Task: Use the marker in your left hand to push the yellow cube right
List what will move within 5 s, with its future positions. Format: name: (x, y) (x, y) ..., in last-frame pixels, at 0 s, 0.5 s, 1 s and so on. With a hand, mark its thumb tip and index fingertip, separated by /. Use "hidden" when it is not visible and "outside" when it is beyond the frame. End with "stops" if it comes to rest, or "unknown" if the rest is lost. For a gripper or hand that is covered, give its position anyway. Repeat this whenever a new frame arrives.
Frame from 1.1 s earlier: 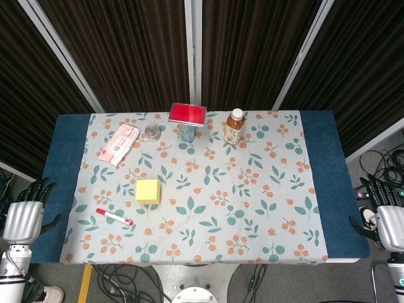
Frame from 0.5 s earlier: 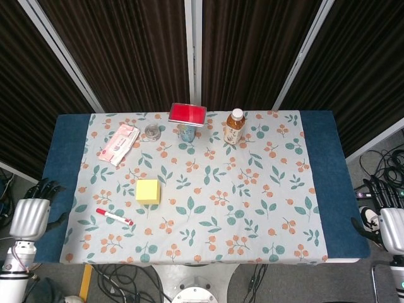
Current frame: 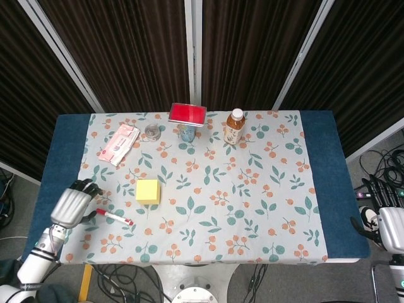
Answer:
red and white marker: (114, 217) (114, 217) (114, 217) (114, 217) (114, 217) (115, 217) (115, 216) (114, 207) (112, 196) (120, 194) (135, 190)
yellow cube: (148, 192) (148, 192) (148, 192) (148, 192) (148, 192) (148, 192) (148, 192) (148, 192) (148, 192) (153, 191) (166, 189)
left robot hand: (96, 211)/(102, 193) (106, 220)/(113, 204) (108, 220)/(116, 205) (110, 220)/(117, 206) (110, 220)/(116, 206) (110, 220)/(115, 208) (110, 219)/(113, 210) (107, 211)/(109, 202) (105, 200)/(106, 191) (114, 197)/(116, 189) (132, 194)/(134, 186)

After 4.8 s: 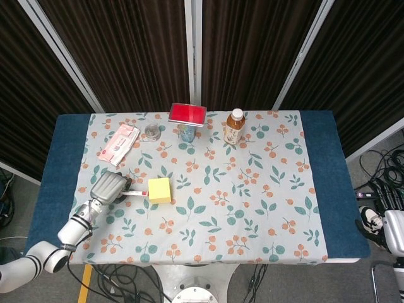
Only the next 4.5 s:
red and white marker: (129, 193) (145, 187) (159, 183) (155, 181) (167, 182) (185, 184) (205, 194) (170, 184) (145, 187) (146, 183)
yellow cube: (160, 191) (176, 187) (190, 185) (191, 184) (200, 186) (215, 191) (235, 201) stops
left robot hand: (125, 196)/(127, 188) (142, 191)/(144, 182) (155, 186)/(158, 178) (150, 185)/(152, 176) (162, 185)/(165, 177) (181, 187)/(184, 179) (199, 198)/(203, 189) (162, 187)/(166, 179) (132, 193)/(137, 175) (107, 194)/(110, 162)
right robot hand: (355, 220)/(369, 182) (356, 220)/(370, 182) (356, 221)/(368, 184) (342, 224)/(347, 185) (333, 227)/(332, 188) (327, 229)/(324, 191) (328, 229)/(324, 192) (326, 227)/(324, 190) (329, 227)/(328, 189) (340, 225)/(343, 187)

